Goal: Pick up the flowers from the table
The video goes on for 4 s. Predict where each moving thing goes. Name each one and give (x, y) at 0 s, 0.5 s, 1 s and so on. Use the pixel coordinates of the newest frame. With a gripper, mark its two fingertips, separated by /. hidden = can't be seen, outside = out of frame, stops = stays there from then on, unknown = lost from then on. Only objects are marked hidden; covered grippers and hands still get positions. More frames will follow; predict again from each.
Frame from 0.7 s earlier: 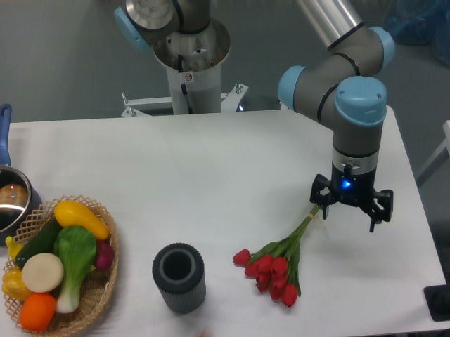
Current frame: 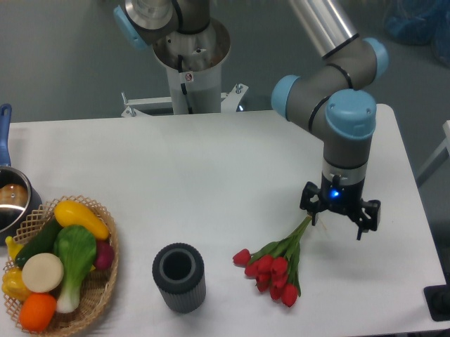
black two-finger gripper: (314, 225)/(359, 239) (295, 222)/(334, 241) (283, 218)/(318, 240) (282, 218)/(313, 238) (288, 224)/(308, 237) (296, 229)/(307, 235) (301, 230)/(308, 234) (302, 230)/(310, 234) (304, 231)/(312, 234)

